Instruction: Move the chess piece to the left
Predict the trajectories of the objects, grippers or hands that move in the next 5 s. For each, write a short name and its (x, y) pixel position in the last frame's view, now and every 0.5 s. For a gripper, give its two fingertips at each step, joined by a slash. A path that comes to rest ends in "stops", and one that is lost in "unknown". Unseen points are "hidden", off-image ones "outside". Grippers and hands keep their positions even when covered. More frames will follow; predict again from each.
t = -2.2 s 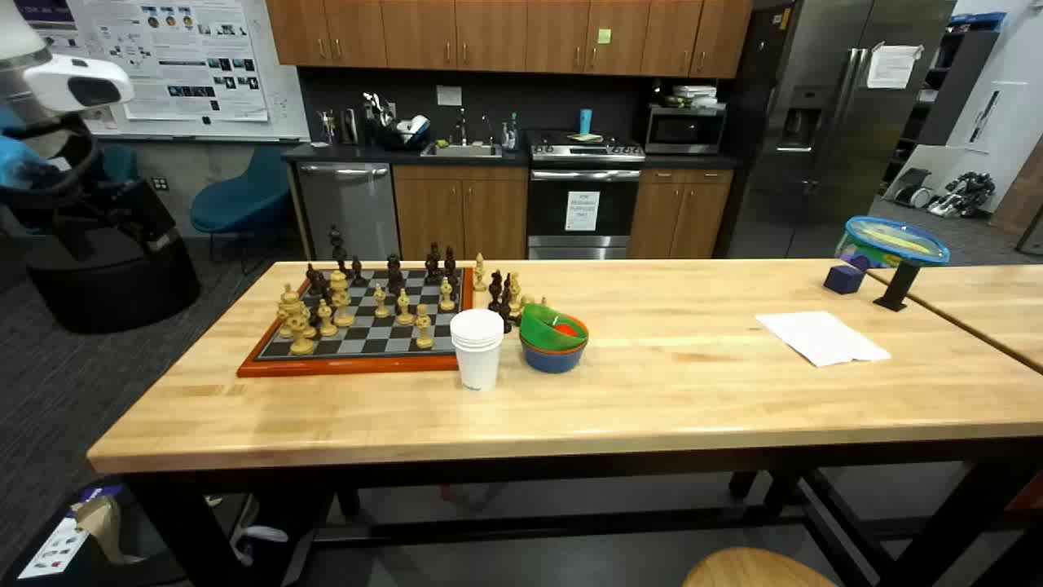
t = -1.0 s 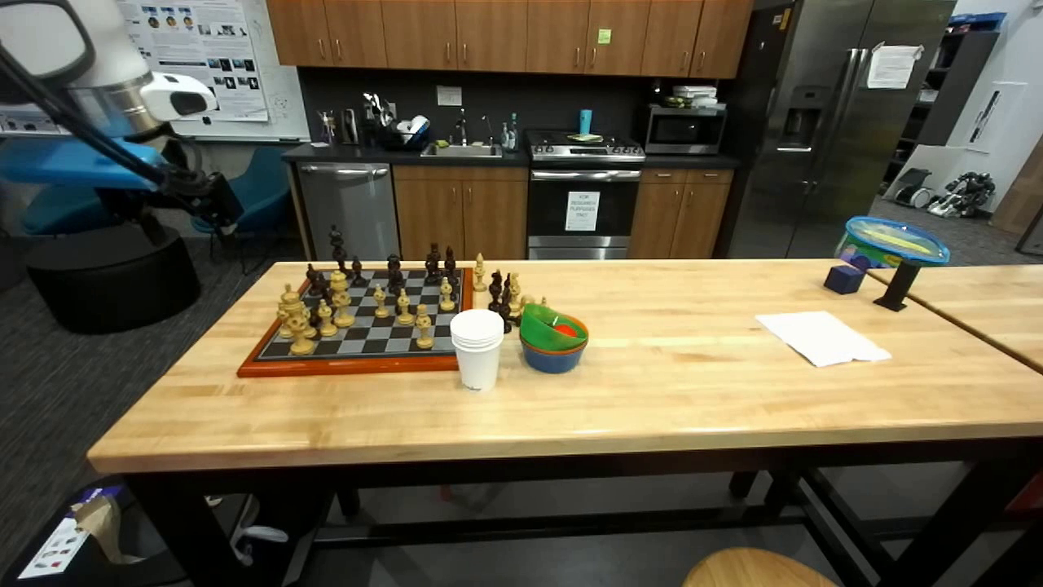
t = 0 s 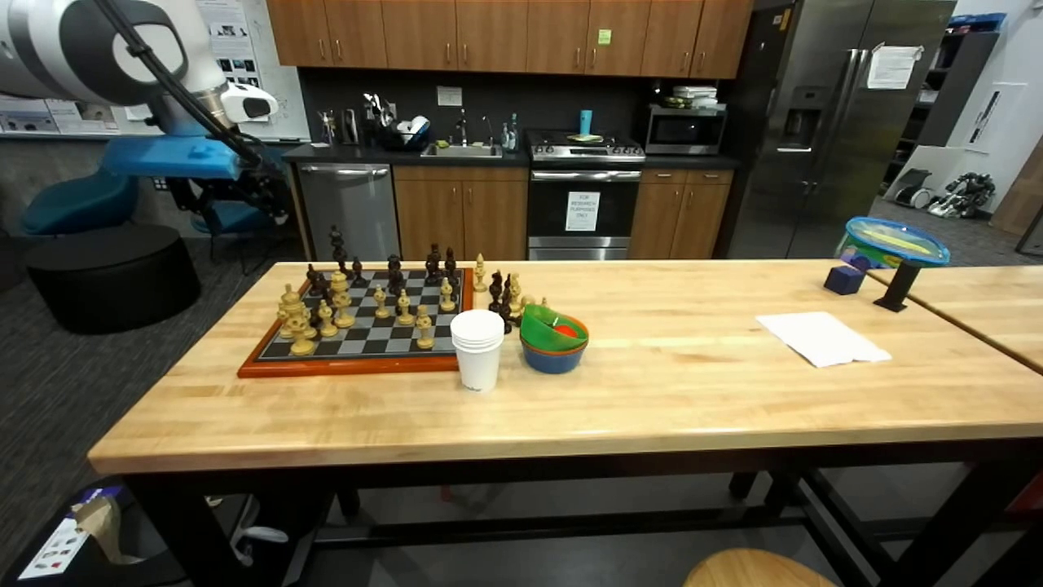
gripper: (283, 238)/(226, 237) (338, 221)/(287, 220) (364, 218)/(317, 217) (375, 222)/(330, 220) (401, 226)/(359, 223) (411, 226)/(370, 224) (424, 233)/(384, 230) (439, 238)/(401, 234) (447, 245)/(410, 241) (452, 247)/(416, 242) (444, 253)/(428, 251)

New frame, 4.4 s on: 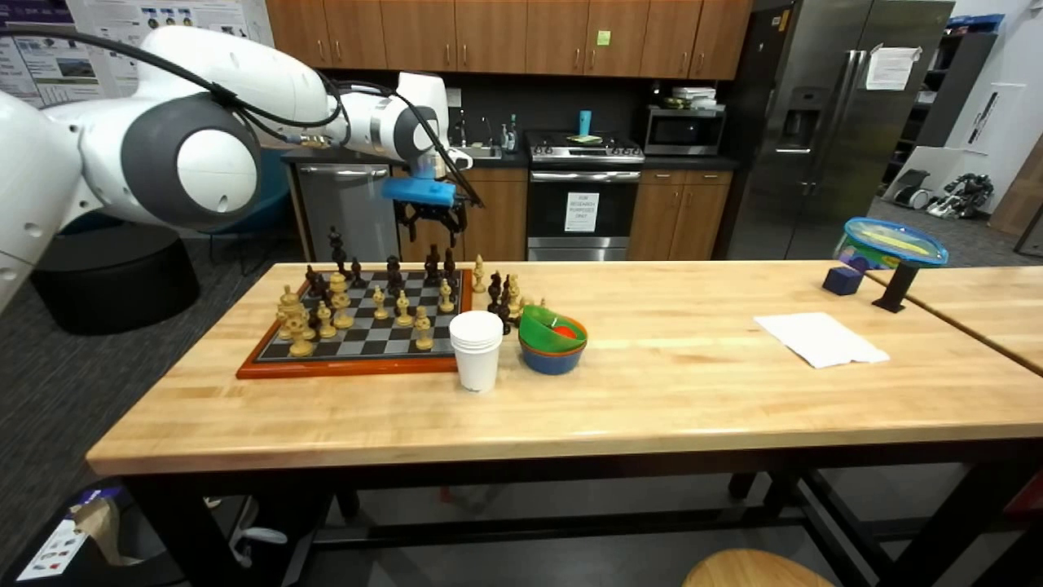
black chess piece: (433, 258) (434, 258) (435, 257) (437, 255) (426, 234) (407, 218) (397, 228) (387, 239) (380, 251) (373, 258) (373, 259)
gripper: (451, 246)/(415, 241) (445, 252)/(425, 249) (442, 252)/(435, 251) (442, 248)/(435, 247) (432, 221)/(425, 220) (412, 204)/(405, 203) (404, 215)/(397, 213) (395, 226)/(387, 224) (386, 240)/(378, 238) (378, 247)/(370, 246) (378, 247)/(370, 246)

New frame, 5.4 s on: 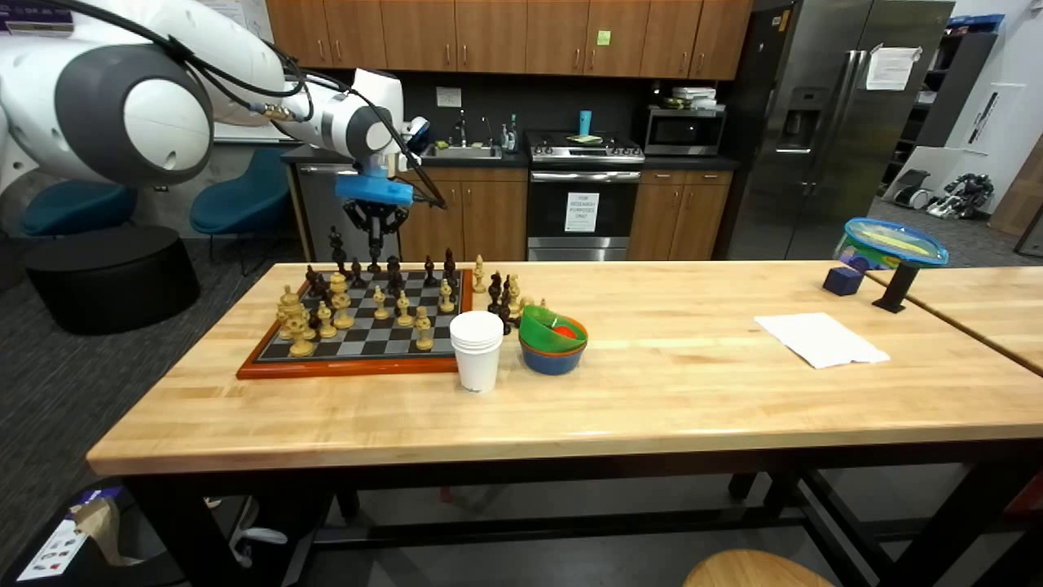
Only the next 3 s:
gripper: (380, 246)/(372, 245) (384, 249)/(377, 248) (386, 251)/(379, 250) (394, 250)/(374, 249) (405, 236)/(367, 233) (420, 196)/(377, 197) (419, 174)/(370, 175)

